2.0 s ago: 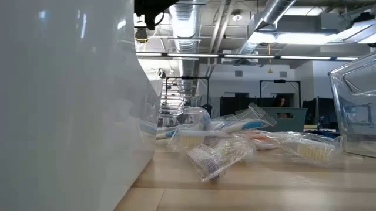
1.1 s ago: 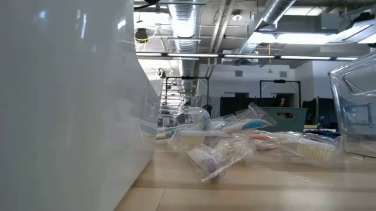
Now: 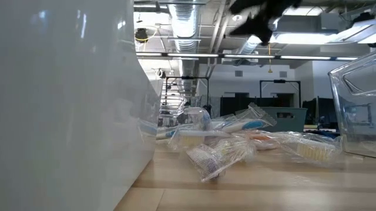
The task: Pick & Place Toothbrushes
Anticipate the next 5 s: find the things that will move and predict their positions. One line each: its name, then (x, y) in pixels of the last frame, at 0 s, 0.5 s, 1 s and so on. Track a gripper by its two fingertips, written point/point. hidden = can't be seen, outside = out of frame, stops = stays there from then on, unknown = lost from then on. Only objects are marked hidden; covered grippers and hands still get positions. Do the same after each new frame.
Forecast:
robot's right gripper: (229, 14)/(229, 34) (197, 57)/(212, 79) (202, 13)/(227, 47) (213, 50)/(247, 71) (206, 89)/(228, 102) (211, 89)/(229, 104) (209, 82)/(210, 83) (219, 111)/(219, 111) (205, 104)/(205, 104) (207, 103)/(207, 103) (209, 113)/(209, 113)

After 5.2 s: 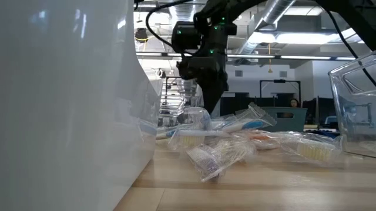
robot's right gripper: (208, 114)/(208, 114) (212, 115)/(212, 115) (216, 123)/(216, 123) (217, 125)/(217, 125) (217, 130)/(217, 130) (221, 130)/(221, 130) (222, 130)/(222, 130) (218, 127)/(218, 127) stops

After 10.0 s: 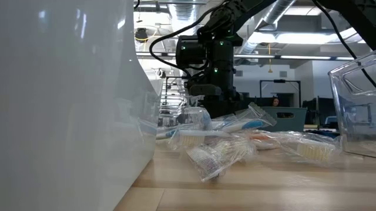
wrapped purple and white toothbrush: hidden hidden hidden hidden hidden (220, 116) (236, 103) (252, 90) (268, 77) (271, 90) (267, 108)
clear plastic container: (176, 112) (174, 113) (172, 113) (162, 117) stops
robot's left gripper: outside outside outside outside outside outside outside outside (156, 11)/(156, 10) (167, 17)/(168, 16) (168, 16)/(168, 15)
robot's right gripper: (215, 132)/(222, 130) (225, 149)/(232, 146) (227, 149)/(230, 147) (228, 141)/(229, 141) (230, 131)/(231, 131) (228, 117)/(229, 117) (241, 71)/(241, 71) (256, 67)/(256, 67) (279, 80)/(279, 80) (277, 93)/(277, 93) (279, 111)/(280, 111)

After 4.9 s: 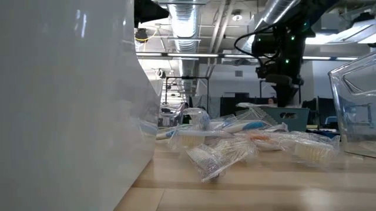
robot's left gripper: (168, 15)/(168, 15) (168, 16)/(168, 16) (168, 16)/(168, 15) (168, 16)/(168, 16) (168, 17)/(169, 16) (169, 20)/(169, 20) (169, 23)/(170, 22) (161, 46)/(161, 46) (129, 66)/(129, 66) (116, 109)/(116, 109) (127, 109)/(127, 109)
robot's right gripper: (279, 110)/(280, 110) (278, 112)/(278, 112) (282, 116)/(282, 115) (279, 118)/(279, 118) (281, 132)/(282, 132) (276, 128)/(278, 127) (268, 111)/(273, 111) (257, 89)/(262, 91) (255, 88)/(259, 89) stops

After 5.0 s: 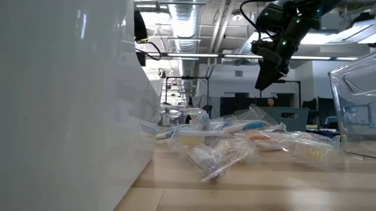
clear plastic container: (164, 116) (170, 114) (175, 114) stops
robot's left gripper: (127, 109)/(127, 109) (145, 113)/(145, 113) (159, 107)/(159, 107) (174, 94)/(174, 94) (176, 80)/(176, 80) (173, 58)/(173, 58) (173, 56)/(173, 56) (173, 56)/(173, 56) (170, 51)/(170, 51) (166, 47)/(166, 47) (151, 26)/(151, 26)
robot's right gripper: (255, 88)/(259, 89) (255, 88)/(259, 89) (255, 88)/(258, 89) (253, 86)/(255, 87) (254, 80)/(255, 83) (261, 74)/(260, 78) (255, 74)/(253, 77) (251, 55)/(250, 63) (256, 57)/(254, 68) (258, 123)/(258, 126) (250, 124)/(251, 126)

